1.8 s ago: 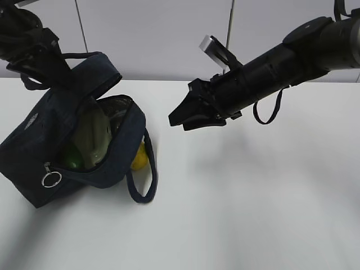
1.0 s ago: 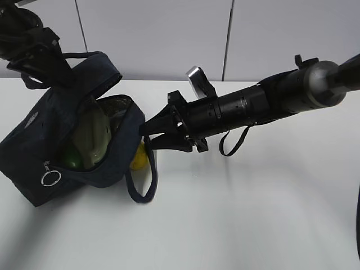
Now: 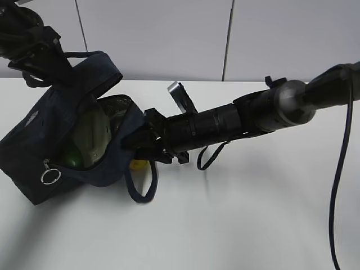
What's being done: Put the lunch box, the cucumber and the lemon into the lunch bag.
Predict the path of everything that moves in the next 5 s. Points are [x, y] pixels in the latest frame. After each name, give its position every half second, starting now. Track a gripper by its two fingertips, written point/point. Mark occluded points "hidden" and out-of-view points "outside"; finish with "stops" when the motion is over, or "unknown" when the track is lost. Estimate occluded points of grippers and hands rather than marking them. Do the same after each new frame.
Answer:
navy lunch bag: [70, 134] [64, 135] [61, 137] [60, 139] stops
pale green lunch box: [89, 137] [80, 136] hidden hidden hidden hidden hidden hidden hidden hidden hidden
robot's left gripper: [62, 83]/[73, 83] [63, 81]/[74, 81] [63, 81]/[74, 81] [56, 62]/[67, 63] [46, 63]/[58, 64] [43, 55]/[55, 57] [43, 54]/[54, 56] [51, 51]/[62, 51] [50, 50]/[62, 50] [47, 39]/[59, 40] [47, 40]/[59, 40]
robot's right gripper: [122, 143]/[132, 153] [113, 121]/[113, 121] [99, 111]/[99, 111] [89, 93]/[89, 93] [92, 99]/[92, 99] [83, 93]/[96, 104] [134, 38]/[144, 51] [157, 19]/[164, 34] [171, 98]/[181, 96] [166, 146]/[176, 141] [139, 156]/[151, 152]

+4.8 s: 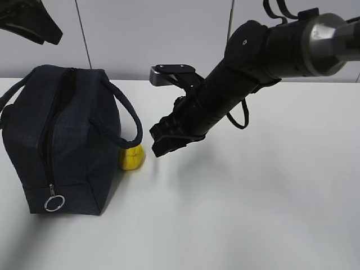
yellow lemon: [130, 155] [130, 155] [130, 155] [130, 155] [128, 154] [126, 151] [125, 149] [126, 148] [127, 148] stops
robot's left gripper: [47, 40]/[59, 40] [47, 40]/[59, 40] [47, 41]/[59, 42] [47, 43]/[58, 43] [47, 44]/[58, 44] [47, 44]/[58, 44] [47, 44]/[58, 44] [47, 44]/[58, 44] [47, 44]/[58, 45] [43, 47]/[54, 48] [42, 48]/[54, 49]
robot's right gripper: [155, 152]/[166, 148] [131, 153]/[147, 149] [130, 153]/[148, 150] [124, 151]/[142, 152] [119, 151]/[137, 153] [123, 150]/[134, 152] [126, 152]/[127, 152] [127, 155]/[127, 155] [118, 147]/[135, 152] [123, 137]/[141, 142] [123, 136]/[141, 141]

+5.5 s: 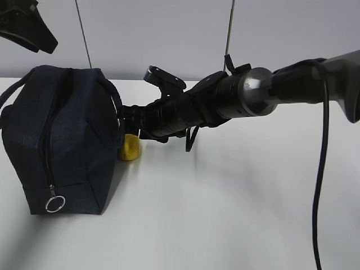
yellow lemon: [129, 147] [123, 146] [121, 145] [126, 145] [138, 146] [157, 120] [163, 94] [131, 75] [107, 84] [82, 94] [68, 103]
robot's left gripper: [42, 48]/[54, 49] [42, 48]/[54, 49] [42, 48]/[54, 49] [42, 48]/[54, 49] [42, 48]/[53, 49] [34, 49]/[45, 51] [21, 45]/[33, 46] outside/[13, 43] outside outside outside
robot's right gripper: [121, 130]/[138, 134] [115, 142]/[131, 147] [114, 144]/[127, 149] [115, 147]/[124, 151] [136, 144]/[144, 145] [166, 116]/[173, 117] [169, 88]/[177, 89] [126, 69]/[133, 73] [68, 71]/[78, 73] [58, 90]/[68, 92] [67, 99]/[76, 101]

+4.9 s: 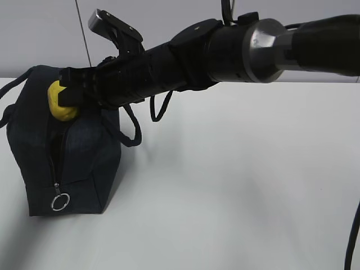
navy lunch bag: [65, 141] [77, 138] [84, 136] [87, 135] [83, 136] [76, 138] stops
yellow lemon: [64, 101] [81, 111] [92, 130] hidden hidden [66, 162] stops
pale green lunch box: hidden [82, 150] [91, 152] [96, 152] [91, 151] [82, 149] stops
robot's left gripper: outside outside outside outside outside outside [7, 52]/[19, 50] [30, 75]/[43, 73] [32, 87]/[45, 85] [42, 97]/[54, 95] [40, 99]/[52, 97]
robot's right gripper: [63, 99]/[73, 101] [80, 109]/[89, 109] [84, 127]/[93, 127] [73, 137]/[90, 135] [75, 114]/[94, 112] [92, 69]/[110, 67] [112, 66]/[126, 66] [114, 93]/[131, 93] [112, 106]/[129, 107] [113, 102]/[130, 104] [114, 110]/[124, 112]

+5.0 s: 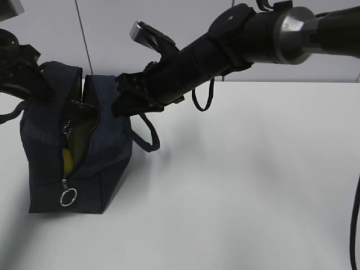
navy lunch bag: [75, 138] [75, 137] [113, 136] [137, 137] [150, 138] [163, 140] [168, 141] [170, 142] stops
yellow lemon: [65, 162] [67, 160] [107, 162] [131, 164] [144, 165] [157, 166] hidden hidden hidden hidden hidden
pale green lunch box: [80, 148] [83, 146] [120, 145] [145, 148] [158, 147] [171, 146] [175, 147] stops
robot's left gripper: [41, 99]/[51, 97] [48, 97]/[48, 97] [85, 98]/[85, 98] [106, 96]/[107, 96] [120, 98]/[120, 98] [134, 104]/[135, 104] [138, 106]/[138, 106] [126, 105]/[141, 103] [87, 33]/[103, 35] outside [6, 3]/[25, 7]
robot's right gripper: [115, 111]/[123, 112] [120, 112]/[120, 112] [156, 102]/[156, 102] [182, 101]/[182, 101] [194, 104]/[194, 104] [203, 98]/[203, 98] [202, 99]/[204, 98] [193, 94]/[210, 89] outside outside outside

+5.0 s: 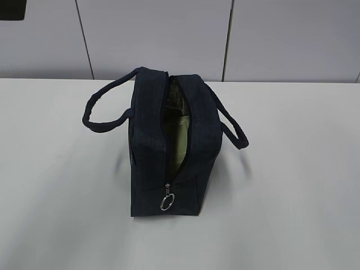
robot's left gripper: [4, 4]/[22, 9] outside/[17, 61] outside/[16, 61] outside/[16, 61] outside/[16, 61] outside/[14, 62] outside/[15, 62] outside/[15, 60] outside/[9, 54] outside/[6, 52] outside/[7, 55]
robot's right gripper: outside [306, 128]/[322, 116] [281, 161]/[295, 157] [228, 190]/[245, 183] [171, 189]/[190, 178] [159, 200]/[178, 191] [151, 208]/[170, 204] [150, 203]/[172, 202] [154, 204]/[176, 206] [147, 201]/[168, 205] [152, 195]/[171, 198]

